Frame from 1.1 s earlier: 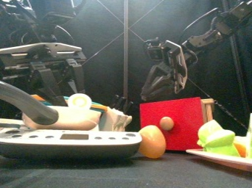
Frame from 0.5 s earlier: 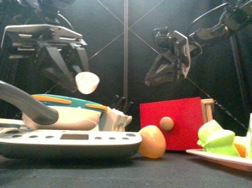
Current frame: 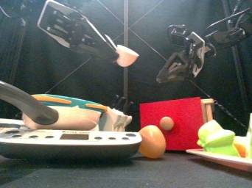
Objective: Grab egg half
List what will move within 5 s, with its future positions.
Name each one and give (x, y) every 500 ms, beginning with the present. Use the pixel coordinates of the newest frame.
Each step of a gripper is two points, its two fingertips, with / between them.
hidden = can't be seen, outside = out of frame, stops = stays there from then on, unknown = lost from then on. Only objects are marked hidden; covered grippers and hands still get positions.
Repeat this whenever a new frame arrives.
white egg half with yolk: (127, 56) (135, 134) (152, 139) hidden hidden hidden hidden hidden hidden hidden (158, 142)
orange eggshell half: (152, 142) (163, 144) (172, 145) (170, 145) (167, 144) (163, 144) (155, 144) (175, 148) (203, 152) (233, 148) (250, 146)
white and grey toy stove: (67, 144) (67, 144) (67, 144) (67, 144) (67, 144) (67, 144) (67, 144) (65, 143) (62, 143) (55, 143) (51, 143)
toy pan with grey handle: (52, 112) (52, 112) (52, 111) (52, 111) (52, 111) (52, 111) (52, 111) (51, 111) (49, 112) (45, 113) (43, 113)
left gripper: (117, 59)/(119, 53) (149, 78)/(151, 73) (146, 72)/(148, 68) (145, 89)/(149, 85) (145, 105)/(150, 102) (144, 122)/(152, 118) (145, 136)/(156, 132) (148, 144)/(160, 139) (153, 150)/(164, 143) (154, 152)/(162, 146) (155, 154)/(161, 148)
right gripper: (159, 82)/(157, 79) (163, 80)/(161, 77) (164, 81)/(161, 78) (163, 83)/(161, 80) (162, 85)/(160, 82) (162, 87)/(160, 84) (162, 89)/(160, 86) (160, 91)/(158, 88) (159, 93)/(157, 89) (158, 94)/(156, 91) (158, 95)/(156, 91)

